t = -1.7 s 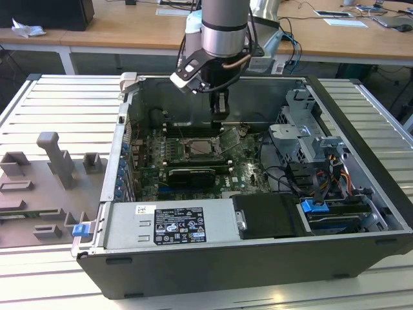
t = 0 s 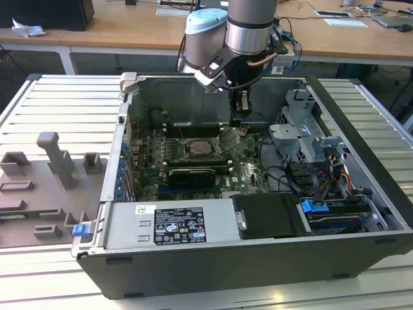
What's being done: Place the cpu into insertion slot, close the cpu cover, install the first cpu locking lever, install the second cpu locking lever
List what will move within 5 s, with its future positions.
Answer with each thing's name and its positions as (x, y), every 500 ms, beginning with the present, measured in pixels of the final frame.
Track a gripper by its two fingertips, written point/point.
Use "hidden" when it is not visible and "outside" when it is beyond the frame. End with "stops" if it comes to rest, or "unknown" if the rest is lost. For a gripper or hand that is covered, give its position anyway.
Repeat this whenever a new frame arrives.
gripper: (235, 127)/(235, 127) (236, 128)/(235, 128) (237, 129)/(237, 129) (239, 131)/(239, 131) (242, 131)/(242, 131) (245, 132)/(245, 132) (246, 133)/(246, 133) (246, 135)/(246, 135) (244, 135)/(244, 135) (239, 135)/(239, 135) (233, 135)/(233, 135)

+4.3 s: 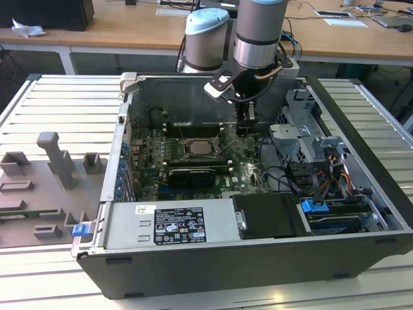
metal CPU socket cover: (226, 139) (224, 139) (221, 139) (219, 138) (217, 138) (212, 140) (206, 144) (201, 148) stops
gripper: (242, 135)/(242, 134) (235, 135)/(235, 135) (233, 135)/(233, 135) (230, 135)/(230, 135) (228, 135)/(228, 135) (223, 135)/(223, 135) (220, 135)/(220, 135) (216, 135)/(216, 135) (209, 136)/(209, 136) (207, 136)/(207, 136) (205, 136)/(205, 136)

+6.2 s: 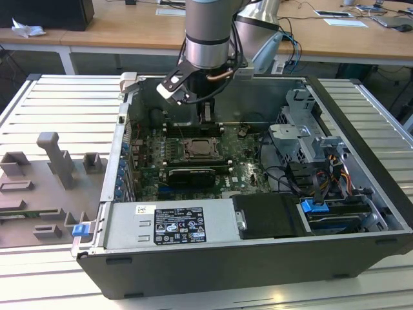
gripper: (204, 136)/(204, 136) (204, 135)/(204, 135) (204, 134)/(204, 134) (204, 134)/(204, 133) (205, 132)/(205, 132) (205, 131)/(205, 131) (205, 131)/(205, 131) (205, 131)/(205, 131) stops

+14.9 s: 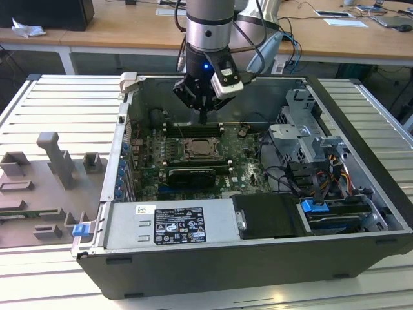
gripper: (203, 124)/(203, 124) (203, 124)/(203, 124) (202, 124)/(201, 124) (198, 124)/(198, 124) (192, 126)/(192, 126) (190, 128)/(190, 128) (190, 128)/(189, 128) (187, 128)/(186, 128) (180, 128)/(180, 128) (175, 128)/(175, 128) (170, 128)/(170, 128)

